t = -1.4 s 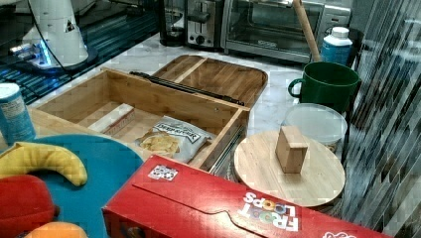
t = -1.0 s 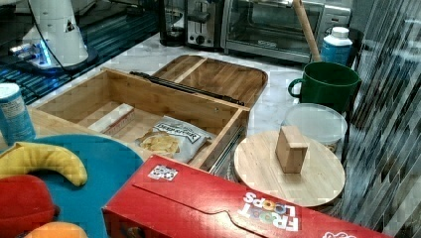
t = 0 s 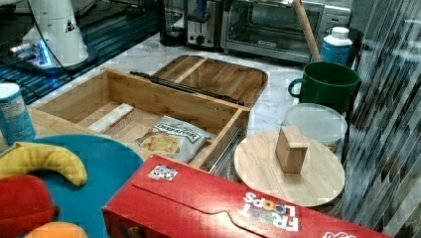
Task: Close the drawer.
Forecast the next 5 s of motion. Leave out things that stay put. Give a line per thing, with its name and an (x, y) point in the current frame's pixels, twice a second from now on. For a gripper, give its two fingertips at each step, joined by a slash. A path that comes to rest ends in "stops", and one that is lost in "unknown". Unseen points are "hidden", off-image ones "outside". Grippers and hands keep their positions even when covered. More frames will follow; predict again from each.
wooden drawer with black handle: (146, 125) (146, 125) (146, 125) (142, 129) (137, 132) (132, 136) (111, 155) (84, 178) (68, 192) stops
bag of potato chips: (173, 140) (173, 140) (173, 140) (169, 143) (166, 147) (162, 150) hidden hidden hidden hidden hidden
long white and red box: (109, 122) (109, 122) (109, 122) (105, 125) (101, 128) (97, 130) hidden hidden hidden hidden hidden
black robot gripper: (201, 18)/(205, 18) (213, 43)/(217, 44) (215, 60)/(219, 60) (201, 71)/(205, 72) (187, 82)/(192, 83) (173, 92)/(178, 94) (157, 110)/(163, 112) (140, 130)/(147, 132) (130, 141)/(137, 144) stops

